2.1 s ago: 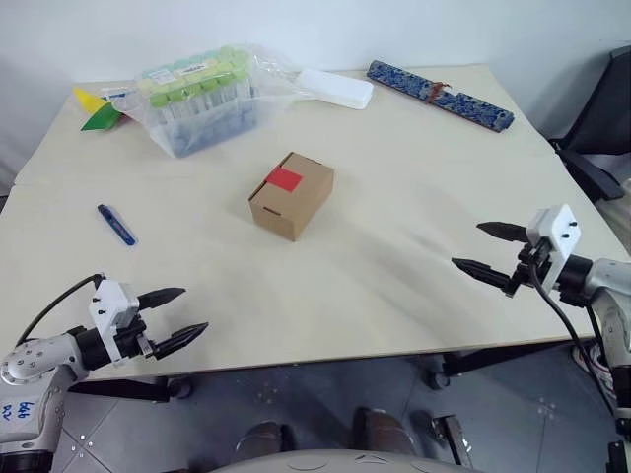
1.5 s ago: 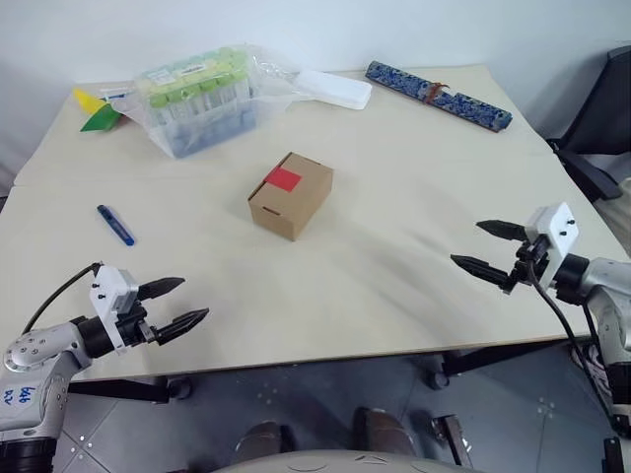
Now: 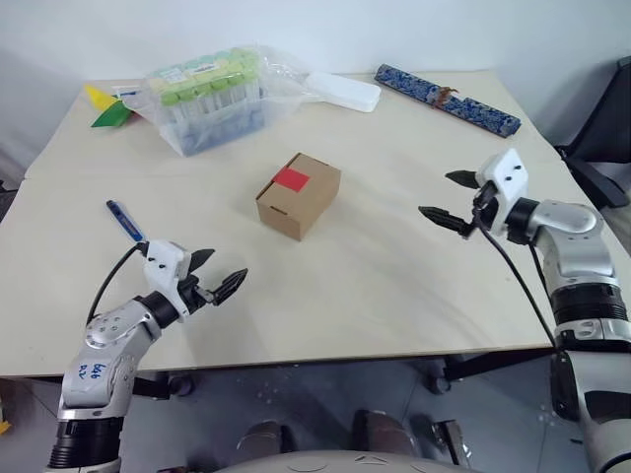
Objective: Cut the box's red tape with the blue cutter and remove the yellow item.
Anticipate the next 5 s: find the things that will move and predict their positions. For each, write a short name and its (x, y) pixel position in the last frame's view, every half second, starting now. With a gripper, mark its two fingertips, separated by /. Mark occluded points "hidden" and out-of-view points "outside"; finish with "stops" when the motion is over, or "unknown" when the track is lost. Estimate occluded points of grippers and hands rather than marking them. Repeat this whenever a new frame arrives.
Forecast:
cardboard box with red tape: (297, 195) (297, 195) (297, 195) (298, 195) (298, 199) (283, 218) (270, 226) (281, 231) stops
blue cutter: (124, 221) (124, 221) (120, 221) (117, 221) (111, 222) (108, 223) (110, 222) (107, 224) (111, 221) stops
left gripper: (215, 249)/(248, 268) (235, 255)/(245, 259) (235, 223)/(237, 225) (248, 192)/(250, 194) (267, 186)/(270, 189) (260, 195)/(262, 198) (235, 215)/(238, 219) (207, 239)/(209, 242) (216, 250)/(218, 253) (230, 254)/(232, 257) (245, 258)/(246, 261)
right gripper: (445, 175)/(418, 208) (407, 175)/(402, 182) (376, 183)/(375, 186) (345, 202)/(344, 205) (322, 211)/(320, 214) (302, 235)/(300, 239) (292, 224)/(290, 228) (334, 203)/(332, 206) (334, 201)/(332, 204) (328, 203)/(327, 206) (322, 204)/(321, 207)

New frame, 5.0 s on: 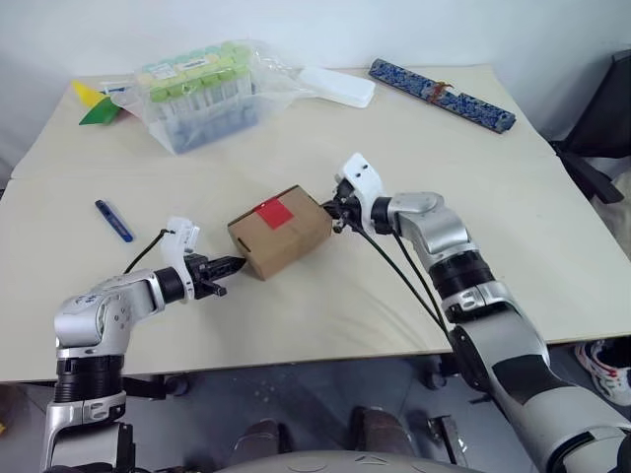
cardboard box with red tape: (281, 232) (297, 236) (306, 245) (329, 238) (336, 236) stops
blue cutter: (114, 221) (118, 219) (126, 216) (135, 212) (132, 213) (130, 213) (130, 213) (130, 213) (130, 213) hidden hidden
left gripper: (245, 258)/(246, 261) (251, 240)/(252, 244) (264, 225)/(265, 230) (287, 220)/(288, 226) (295, 219)/(296, 225) (293, 216)/(294, 222) (289, 215)/(290, 221) (254, 205)/(255, 208) (183, 195)/(212, 198) (123, 206)/(167, 197) (109, 212)/(146, 204)
right gripper: (322, 204)/(321, 207) (341, 241)/(340, 245) (343, 268)/(342, 272) (366, 259)/(365, 263) (374, 257)/(373, 261) (373, 257)/(372, 261) (372, 258)/(371, 262) (411, 232)/(410, 235) (414, 197)/(399, 228) (389, 174)/(377, 216) (382, 170)/(371, 212)

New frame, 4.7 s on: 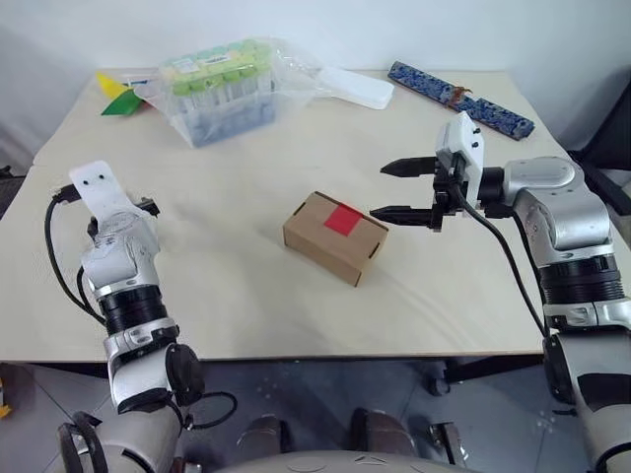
blue cutter: hidden (130, 211) hidden hidden hidden hidden hidden (112, 226) hidden hidden hidden
left gripper: (103, 213)/(151, 201) (113, 212)/(142, 206) (113, 215)/(129, 212) (107, 223)/(117, 222) (105, 228)/(116, 227) (106, 231)/(119, 229) (102, 228)/(119, 224) (97, 231)/(131, 220) (101, 239)/(145, 226) (104, 243)/(134, 234) (107, 245)/(117, 242)

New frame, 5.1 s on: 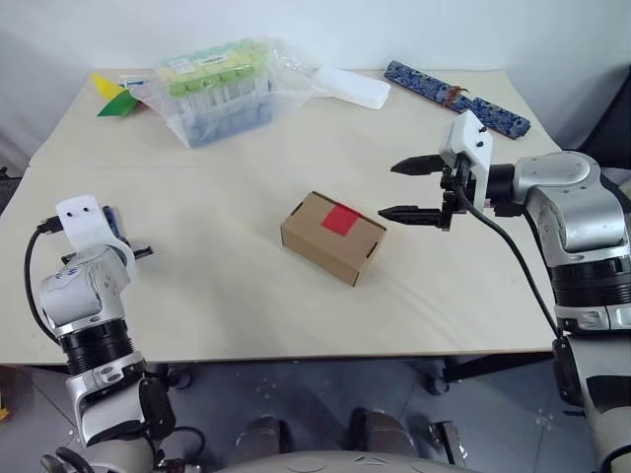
blue cutter: (116, 231) (226, 290) (269, 319) (264, 328) (262, 335) (264, 338) (264, 338) (264, 338) (264, 338) (262, 338) (263, 306)
left gripper: (116, 242)/(125, 239) (212, 293)/(214, 299) (252, 315)/(249, 325) (253, 323)/(250, 333) (251, 329)/(249, 339) (249, 330)/(247, 342) (248, 330)/(246, 342) (248, 330)/(246, 342) (248, 330)/(246, 342) (247, 331)/(245, 343) (247, 302)/(247, 314)
right gripper: (390, 169)/(378, 212) (364, 217)/(358, 250) (325, 286)/(325, 300) (294, 328)/(295, 332) (291, 334)/(292, 338) (298, 333)/(299, 337) (297, 334)/(298, 338) (292, 337)/(293, 341) (276, 335)/(277, 339) (261, 333)/(262, 337) (279, 290)/(275, 303)

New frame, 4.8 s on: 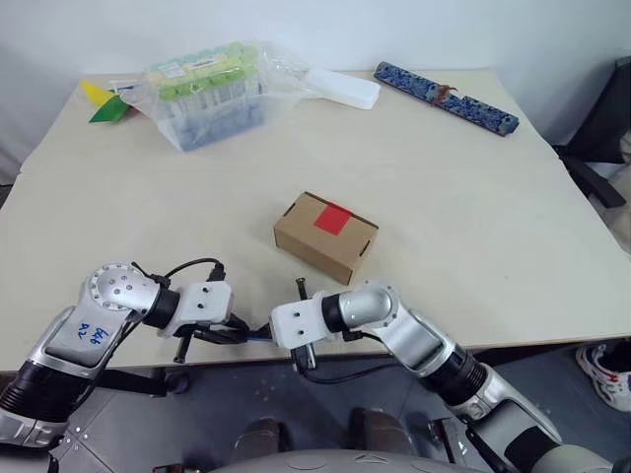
blue cutter: (263, 336) (263, 261) (268, 213) (279, 205) (281, 204) (285, 196) (306, 178) (343, 170) (380, 163) (369, 172) (355, 183)
left gripper: (249, 329)/(247, 341) (245, 261)/(246, 274) (249, 215)/(253, 228) (264, 205)/(268, 217) (267, 204)/(271, 216) (253, 189)/(265, 216) (221, 166)/(247, 211) (254, 176)/(271, 211) (286, 185)/(294, 212) (298, 203)/(301, 215) (303, 216)/(303, 221)
right gripper: (256, 330)/(257, 334) (313, 231)/(302, 256) (333, 178)/(320, 206) (303, 191)/(299, 199) (298, 192)/(293, 200) (304, 183)/(302, 189) (326, 166)/(325, 172) (361, 161)/(360, 168) (396, 156)/(396, 163) (385, 165)/(385, 172) (371, 176)/(371, 183)

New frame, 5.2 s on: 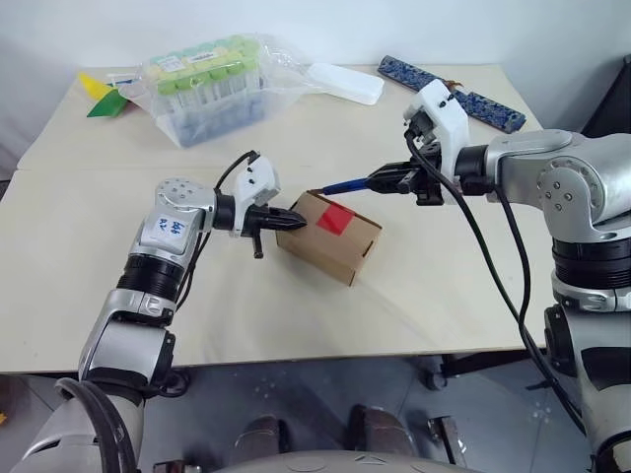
blue cutter: (351, 185) (360, 183) (364, 189) (367, 195) (372, 197) (381, 204) (396, 209) (414, 194) (450, 197) (472, 237) (446, 258)
left gripper: (307, 221)/(307, 225) (308, 219)/(308, 223) (311, 218)/(311, 222) (314, 218)/(314, 222) stops
right gripper: (366, 178)/(366, 185) (375, 177)/(375, 184) (378, 183)/(378, 189) (381, 187)/(381, 194) (386, 189)/(386, 196) (396, 195)/(396, 202) (411, 198)/(412, 205) (433, 183)/(434, 190) (468, 195)/(467, 201) (491, 241)/(486, 246) (486, 257)/(472, 262)

